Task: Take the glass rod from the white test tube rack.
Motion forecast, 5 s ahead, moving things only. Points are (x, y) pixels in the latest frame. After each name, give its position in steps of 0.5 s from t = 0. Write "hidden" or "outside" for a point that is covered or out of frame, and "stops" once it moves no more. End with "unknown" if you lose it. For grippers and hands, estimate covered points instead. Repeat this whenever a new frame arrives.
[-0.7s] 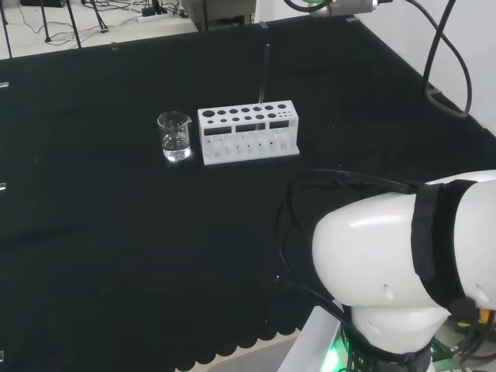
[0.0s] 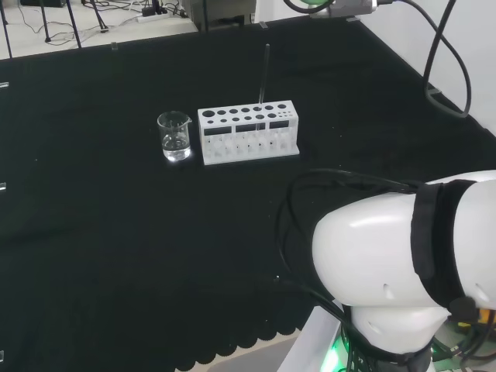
robot's hand: outside outside outside outside outside (248, 5) (248, 25) (249, 42) (252, 47) (254, 59) (266, 65)

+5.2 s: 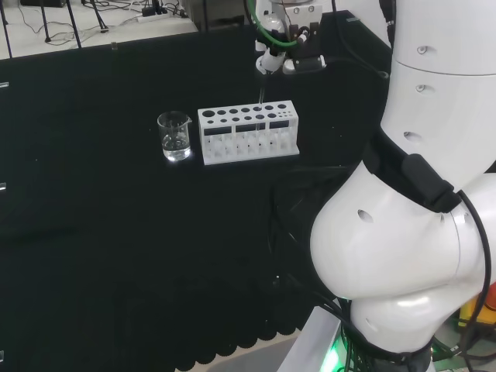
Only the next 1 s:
clear glass rod: (262, 93) (263, 93) (263, 74)
robot's hand: (266, 65) (265, 65) (265, 44)

